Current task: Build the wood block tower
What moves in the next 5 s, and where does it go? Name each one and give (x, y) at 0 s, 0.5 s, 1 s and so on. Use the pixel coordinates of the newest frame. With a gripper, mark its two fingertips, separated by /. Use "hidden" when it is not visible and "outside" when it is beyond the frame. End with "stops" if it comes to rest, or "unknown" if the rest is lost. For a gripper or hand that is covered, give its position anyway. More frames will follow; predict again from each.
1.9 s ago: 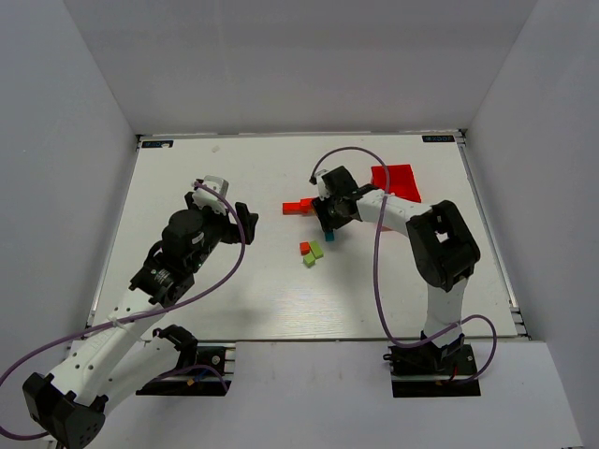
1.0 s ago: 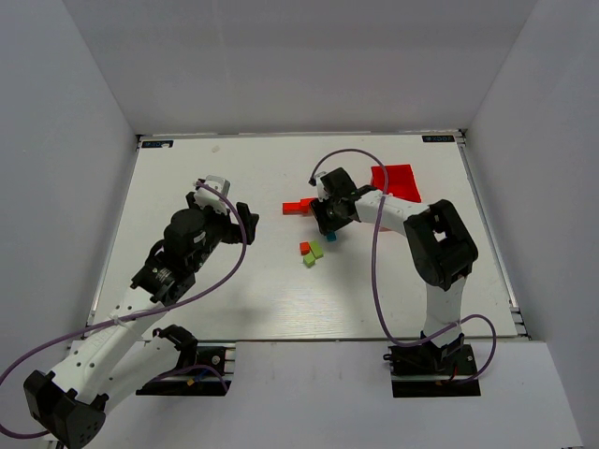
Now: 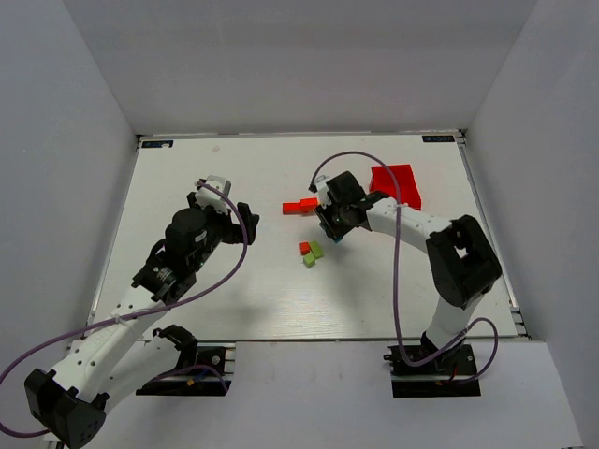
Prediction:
teal long block: (332, 232) (319, 207) (312, 195) (310, 197) stops
robot's right gripper: (329, 234)/(335, 229) (321, 209)/(324, 202) (314, 199)/(314, 191) (312, 198)/(310, 191) (312, 202)/(310, 195) stops

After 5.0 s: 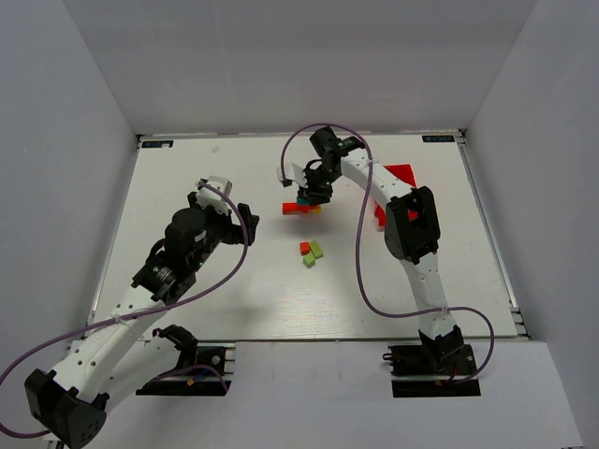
small green cube: (309, 259) (309, 259) (309, 259) (309, 259) (309, 259) (309, 259) hidden hidden hidden hidden (314, 186)
robot's left gripper: (226, 208)/(257, 216) (226, 208)/(257, 216) (226, 208)/(257, 216) (254, 218)/(256, 218) (249, 228)/(266, 236) (242, 217)/(260, 225) stops
robot's right gripper: (312, 206)/(310, 196) (313, 213)/(308, 189) (319, 214)/(315, 188) (339, 234)/(339, 234) (322, 262)/(324, 252) (304, 259)/(312, 245) (303, 264)/(312, 250) (307, 263)/(312, 256) (313, 225)/(317, 217) (321, 201)/(324, 193) (316, 188)/(316, 181)

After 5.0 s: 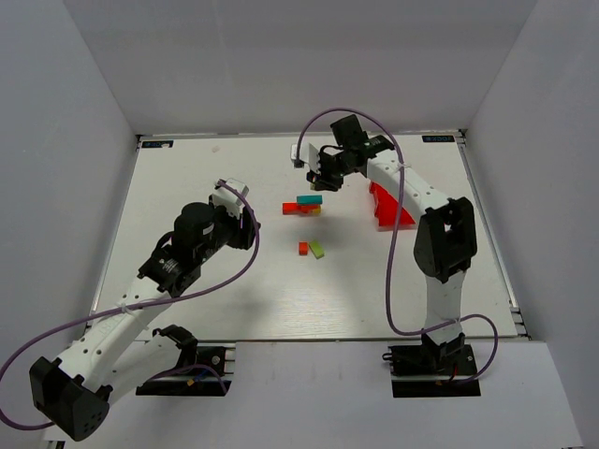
robot's right gripper: (316, 188)/(316, 181) (317, 194)/(317, 186) (316, 195)/(316, 188) (317, 197)/(316, 190) (316, 200)/(315, 193) (316, 200)/(315, 193) (316, 199)/(315, 192) (316, 200)/(315, 193) (316, 200)/(315, 192) (315, 206)/(314, 187) (317, 208)/(316, 183)

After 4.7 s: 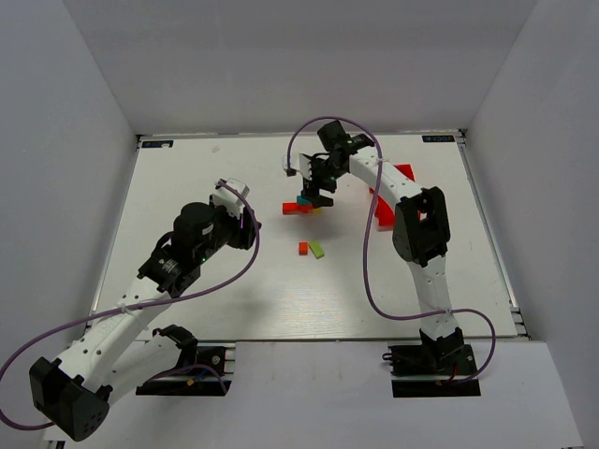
small red cube: (303, 248) (303, 248) (303, 248) (303, 248) hidden hidden hidden hidden hidden hidden (295, 191)
robot's left gripper: (242, 214)/(261, 223) (242, 214)/(260, 223) (267, 231)/(267, 231) (288, 243)/(308, 252) (288, 242)/(309, 248) (291, 241)/(307, 246) (296, 245)/(306, 248) (299, 244)/(307, 246) (294, 217)/(302, 221) (292, 182)/(297, 188) (293, 184)/(296, 191)
robot's right gripper: (314, 207)/(313, 182) (333, 206)/(334, 177) (341, 228)/(341, 228) (343, 226)/(347, 223) (346, 223)/(350, 220) stops

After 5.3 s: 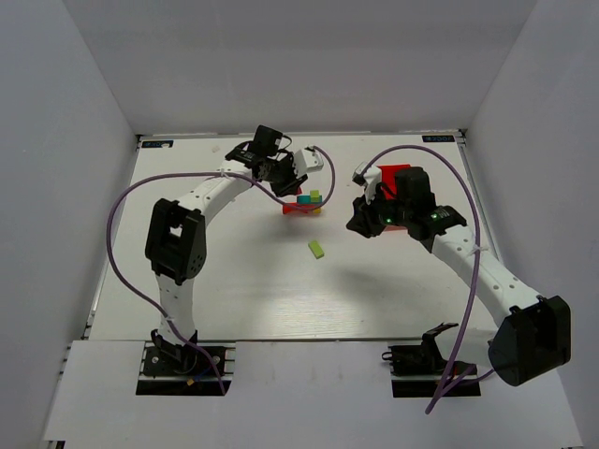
robot's left gripper: (295, 185)/(297, 192) (299, 185)/(300, 193) (297, 192)/(297, 200) (297, 192)/(297, 200) (299, 190)/(299, 198) (299, 190)/(300, 197) stops

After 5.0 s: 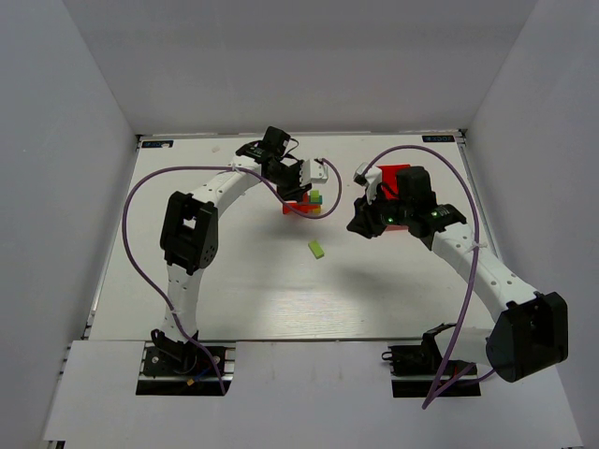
robot's left gripper: (303, 193)/(303, 200) (303, 192)/(303, 200) (303, 192)/(303, 200) (303, 191)/(303, 201) (303, 182)/(304, 208) (293, 183)/(298, 210) (216, 182)/(250, 191) (212, 217)/(244, 223) stops
robot's right gripper: (348, 226)/(353, 221) (348, 226)/(353, 220) (348, 226)/(353, 220) (348, 226)/(353, 220) (349, 226)/(354, 221) (349, 226)/(355, 220) (338, 242)/(347, 231) (316, 257)/(327, 243) (312, 257)/(322, 244) (313, 253)/(319, 246) (311, 240)/(315, 234)

